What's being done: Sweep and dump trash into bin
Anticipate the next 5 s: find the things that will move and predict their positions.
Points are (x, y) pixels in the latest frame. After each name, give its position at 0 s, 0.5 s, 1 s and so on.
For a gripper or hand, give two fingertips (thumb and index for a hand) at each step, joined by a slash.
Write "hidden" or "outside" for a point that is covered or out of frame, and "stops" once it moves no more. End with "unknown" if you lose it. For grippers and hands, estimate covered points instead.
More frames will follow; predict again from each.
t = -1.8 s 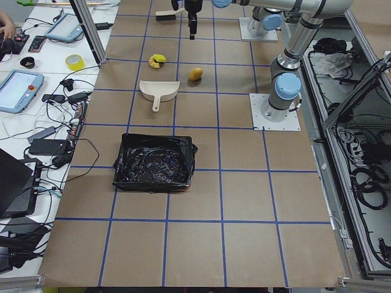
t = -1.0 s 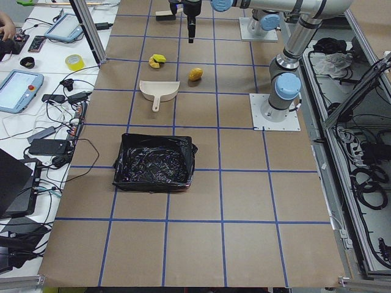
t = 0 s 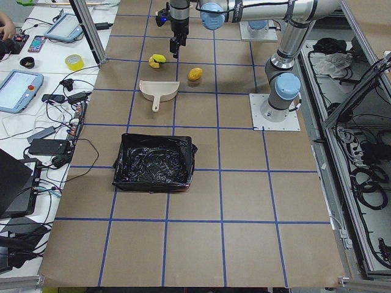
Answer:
hand brush with black bristles: (167, 15) hidden hidden (167, 15) (167, 18) (166, 22) (166, 27) (164, 38) (162, 50) (160, 56) (159, 62)
robot's left gripper: (176, 58)/(183, 47) (166, 70)/(179, 60) (153, 81)/(170, 77) (146, 93)/(163, 93) (145, 101)/(162, 101) (146, 106)/(162, 106) (151, 108)/(166, 107) (155, 109)/(163, 108) (156, 108)/(162, 107) (157, 106)/(163, 106) (158, 105)/(164, 104)
robot's right gripper: (180, 1)/outside (187, 11)/(183, 4) (189, 14)/(185, 8) (188, 13)/(186, 11) (186, 12)/(186, 9) (184, 14)/(183, 11) (184, 28)/(184, 25) (183, 43)/(183, 40) (181, 52)/(181, 49) (180, 56)/(180, 53) (179, 63)/(179, 60)

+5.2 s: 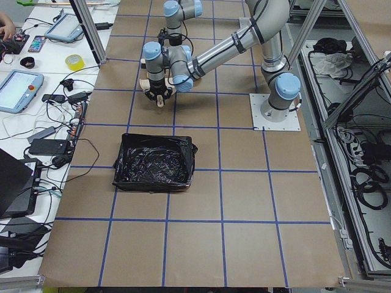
beige dustpan: (159, 89) (159, 89) (160, 90) (165, 91) (174, 91) (181, 91) (187, 91) stops
hand brush with black bristles: (158, 63) (158, 63) (158, 63) (161, 56) (166, 40) (168, 36) stops
pale yellow croissant: hidden hidden hidden (153, 86) (162, 86) (169, 86) (174, 87) stops
human hand: (2, 33)/(6, 40) (11, 30)/(15, 33) (21, 26)/(25, 27) (29, 27)/(35, 28) (34, 34)/(43, 35) (35, 35)/(43, 38) stops
robot's left gripper: (158, 104)/(164, 104) (158, 104)/(164, 103) (158, 105)/(164, 104) (160, 108)/(166, 107) (170, 107)/(176, 107) (180, 107)/(186, 107) (184, 108)/(190, 107) stops
robot's right gripper: (179, 65)/(179, 62) (180, 75)/(180, 73) (181, 73)/(181, 71) (181, 56)/(181, 54) (187, 42)/(188, 40) (190, 38)/(191, 36) stops

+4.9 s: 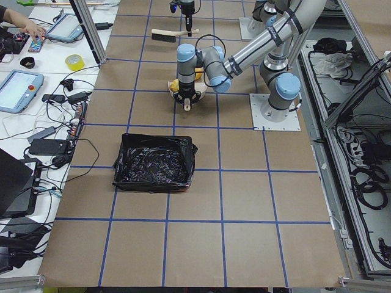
hand brush with black bristles: (169, 35) (169, 35) (169, 35) (169, 35) (169, 34) (168, 33) (167, 30) (166, 28) (174, 29) (186, 36) (200, 52)
human hand: (34, 35)/(42, 40) (35, 35)/(43, 40) (35, 36)/(43, 40) (34, 36)/(42, 41) (35, 35)/(43, 40) (32, 35)/(40, 38) (20, 34)/(27, 38) (8, 33)/(14, 37) (5, 33)/(10, 37) stops
robot's right gripper: (190, 38)/(190, 35) (190, 38)/(190, 36) (190, 37)/(190, 35) (190, 37)/(190, 35) (190, 37)/(190, 35) (190, 37)/(190, 35) (190, 37)/(190, 35) (187, 33)/(187, 31) (186, 27)/(187, 24) (210, 41)/(210, 38) (228, 64)/(229, 61)

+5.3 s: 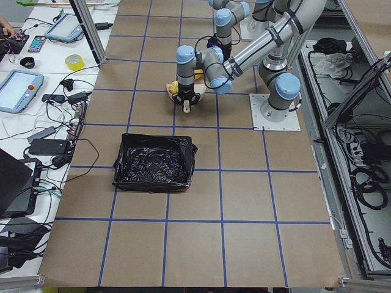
beige dustpan: (186, 93) (186, 93) (186, 93) (186, 94) (184, 95) (183, 96) (181, 99) (179, 112) (177, 125) (171, 148) (165, 168)
hand brush with black bristles: (209, 62) (201, 69) (194, 77) (186, 78) (177, 57) (168, 36) (160, 18) (161, 14) stops
yellow sponge piece: (179, 85) hidden hidden hidden hidden hidden (173, 100) (173, 114) (172, 128) (164, 150) (158, 168)
pale yellow croissant: (173, 89) (174, 89) (174, 90) (174, 91) (172, 92) (170, 93) (168, 95) (167, 109) (165, 122) (155, 145) (147, 163)
orange-brown bread roll: (195, 74) hidden hidden hidden hidden hidden hidden hidden (183, 125) (181, 144) (180, 160)
robot's left gripper: (184, 110)/(190, 110) (184, 110)/(190, 110) (184, 110)/(190, 110) (184, 110)/(190, 110) (184, 110)/(190, 110) (184, 112)/(190, 112) (183, 118)/(189, 117) (183, 125)/(190, 123) (188, 150)/(196, 148) (175, 178)/(184, 177) (161, 197)/(171, 196)
robot's right gripper: (225, 71)/(227, 68) (216, 78)/(217, 75) (212, 84)/(212, 82) (210, 85)/(210, 83) (204, 70)/(205, 67) (194, 39)/(194, 37) (179, 18)/(179, 16) (177, 11)/(177, 9) (178, 11)/(179, 9) stops

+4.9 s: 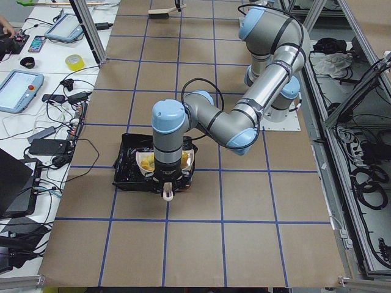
beige dustpan: (166, 167) (162, 170) (159, 174) (156, 169) (155, 154) (154, 139) (152, 125) (151, 112) (150, 98) (150, 90) (152, 90)
yellow sponge piece: (158, 167) (160, 170) (162, 173) (161, 175) (157, 176) (154, 177) stops
pale yellow croissant: (147, 163) hidden hidden hidden hidden hidden (134, 152) stops
robot's left gripper: (163, 194)/(173, 194) (157, 200)/(167, 199) (152, 198)/(162, 198) (143, 194)/(153, 194) (139, 180)/(149, 180) (135, 163)/(144, 165) (131, 131)/(139, 133) (130, 111)/(137, 113) (138, 107)/(144, 108) (144, 106)/(150, 106) (146, 107)/(152, 107)
robot's right gripper: (180, 13)/(180, 10) (179, 14)/(179, 8) (175, 3)/outside outside outside outside outside stops

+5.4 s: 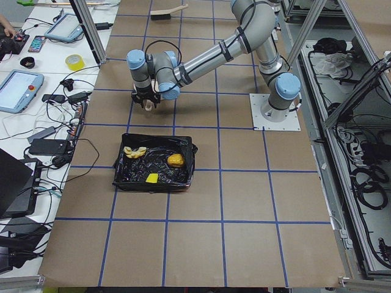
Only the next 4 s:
robot's left gripper: (144, 107)/(156, 107) (141, 101)/(155, 102) (143, 92)/(157, 91) (152, 75)/(166, 72) (163, 56)/(176, 50) (169, 53)/(181, 43) (170, 51)/(181, 42) (170, 50)/(182, 41) (173, 48)/(182, 37)

